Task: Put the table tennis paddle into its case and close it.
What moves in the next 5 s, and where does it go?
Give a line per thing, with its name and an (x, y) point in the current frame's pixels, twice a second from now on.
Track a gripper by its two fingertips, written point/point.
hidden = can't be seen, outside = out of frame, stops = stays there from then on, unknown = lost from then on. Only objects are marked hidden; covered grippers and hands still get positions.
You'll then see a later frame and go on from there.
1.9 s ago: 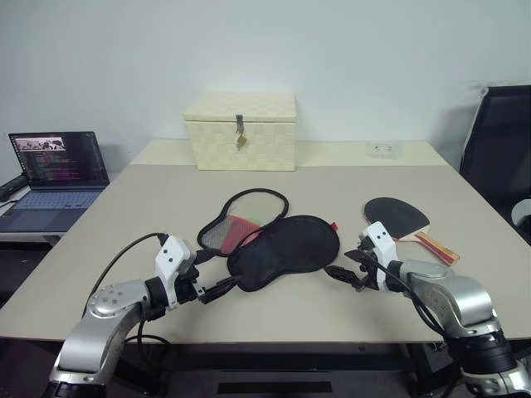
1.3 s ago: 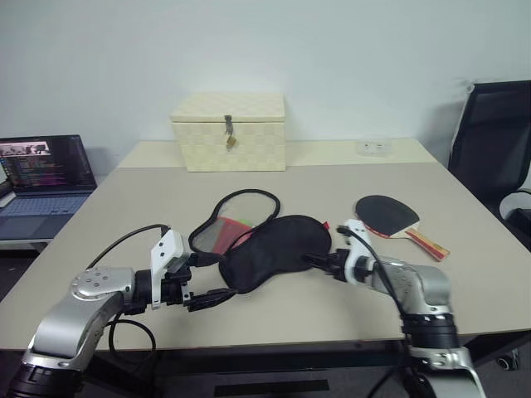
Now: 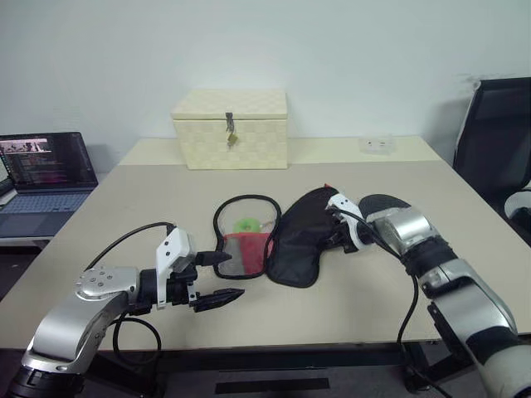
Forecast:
table tennis paddle: (395, 221) (395, 221) (395, 221) (397, 221) (399, 222) (395, 221) (393, 213) (378, 203) (347, 208) (322, 212) (321, 215)
black and red paddle case: (277, 238) (282, 232) (289, 230) stops
green ring zipper charm: (247, 227) (251, 227) (255, 226) stops
left gripper: (232, 256)/(245, 291) (235, 254)/(248, 289) (239, 251)/(252, 286) (241, 249)/(254, 284) (241, 238)/(251, 272) (239, 224)/(246, 259) (240, 227)/(246, 261) (238, 232)/(245, 266) stops
right gripper: (320, 240)/(319, 244) (331, 228)/(329, 231) (342, 218)/(340, 221) (363, 210)/(360, 215) (398, 224)/(385, 231) (428, 233)/(406, 240) (415, 229)/(399, 236) (394, 223)/(386, 227) (358, 228)/(352, 232) (329, 232)/(324, 236) (329, 232)/(315, 234)

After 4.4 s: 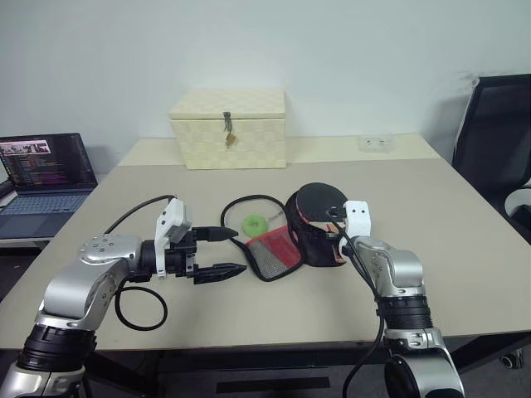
table tennis paddle: (323, 211) (321, 215) (320, 217) (321, 218) (323, 218) (324, 218) (326, 218) (327, 218) (326, 218) (318, 219) (301, 228)
black and red paddle case: (290, 231) (290, 231) (290, 231) (291, 231) (293, 231) (305, 224) (322, 215) (327, 224) (326, 224) (320, 225) (302, 235)
green ring zipper charm: (256, 226) (256, 226) (256, 226) (257, 226) (259, 226) (260, 226) (262, 226) (263, 226) (262, 226) (257, 227) (246, 230)
left gripper: (239, 233)/(247, 267) (238, 234)/(247, 268) (237, 235)/(247, 268) (220, 239)/(231, 259) (232, 245)/(235, 250) (272, 225)/(272, 227) (310, 196)/(310, 198) (293, 199)/(293, 202) (266, 208)/(266, 211) (261, 210)/(262, 213) (257, 228)/(257, 232)
right gripper: (329, 232)/(325, 236) (329, 232)/(317, 234) (329, 231)/(307, 232) (329, 209)/(305, 225) (329, 215)/(307, 236) (340, 213)/(319, 234) (356, 209)/(335, 228) (358, 214)/(339, 227) (342, 228)/(337, 235) (333, 232)/(330, 236) (313, 245)/(311, 248)

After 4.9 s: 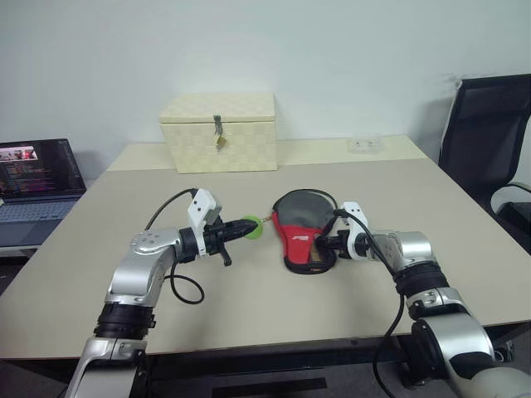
table tennis paddle: (304, 223) (285, 247) (280, 260) (281, 262) (280, 262) (278, 262) (278, 262) (279, 262) stops
black and red paddle case: (306, 230) (285, 258) (280, 272) stops
green ring zipper charm: (251, 227) (230, 242) (224, 248) (225, 248) (224, 248) (223, 248) (223, 248) (226, 247) (228, 247) (234, 240) (245, 221)
left gripper: (257, 222)/(257, 226) (257, 253)/(257, 256) (259, 265)/(259, 268) (255, 264)/(255, 267) (245, 262)/(245, 266) (235, 261)/(235, 264) (228, 255)/(229, 258) (229, 249)/(230, 253) (230, 244)/(232, 248) (234, 234)/(237, 238) (248, 217)/(250, 221)
right gripper: (317, 240)/(314, 242) (298, 266)/(295, 269) (293, 280)/(291, 284) (294, 277)/(289, 283) (293, 261)/(283, 274) (292, 245)/(276, 264) (278, 241)/(259, 262) (277, 244)/(258, 263) (275, 246)/(258, 263) (275, 252)/(259, 269) (270, 262)/(255, 278)

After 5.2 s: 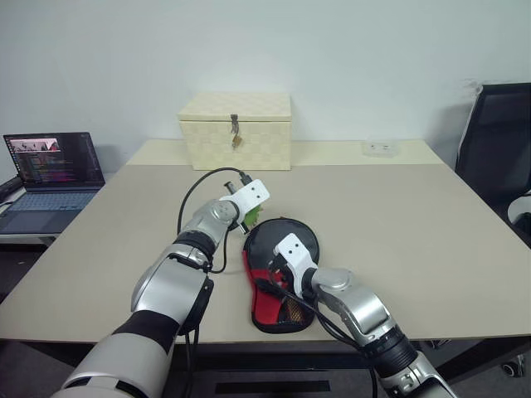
green ring zipper charm: (250, 213) hidden hidden (325, 206) (341, 220) (334, 231) (340, 231) (334, 230) (333, 231) (338, 232) (338, 232)
left gripper: (253, 211)/(255, 214) (276, 205)/(278, 208) (301, 203)/(302, 206) (325, 208)/(327, 211) (338, 211)/(343, 218) (329, 201)/(340, 219) (282, 218)/(295, 243) (290, 231)/(302, 253) (290, 232)/(302, 255) (295, 237)/(307, 262) (300, 240)/(312, 266)
right gripper: (269, 265)/(254, 281) (271, 274)/(254, 289) (272, 276)/(255, 293) (273, 278)/(256, 294) (271, 278)/(253, 294) (265, 277)/(248, 294) (293, 243)/(273, 265) (343, 225)/(327, 239) (332, 225)/(324, 238) (342, 247)/(339, 252) (345, 243)/(342, 250)

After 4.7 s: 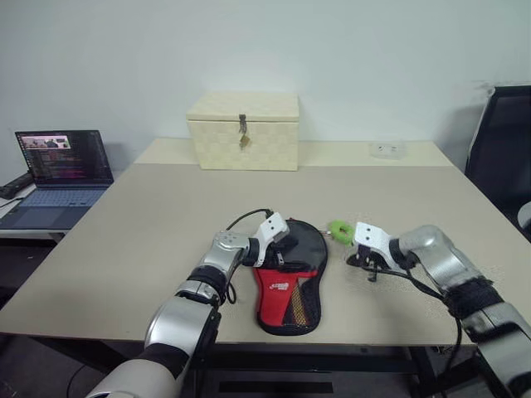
green ring zipper charm: (342, 232) (336, 231) (332, 230) (330, 232) (340, 242) (348, 270) (352, 308) (347, 355) (324, 367) (315, 367) (314, 360)
left gripper: (299, 240)/(310, 266) (301, 240)/(313, 266) (298, 240)/(309, 266) (296, 240)/(308, 265) (299, 241)/(311, 267) (302, 243)/(313, 270) (306, 246)/(317, 273) (311, 247)/(323, 275) (313, 246)/(325, 275) (275, 244)/(292, 269) (212, 241)/(235, 261)
right gripper: (349, 258)/(346, 261) (343, 233)/(339, 243) (334, 229)/(331, 241) (330, 230)/(328, 238) (342, 243)/(341, 248) (351, 272)/(350, 278) (354, 309)/(352, 317) (351, 347)/(348, 359) (336, 328)/(335, 348) (335, 285)/(333, 303) (345, 226)/(339, 235)

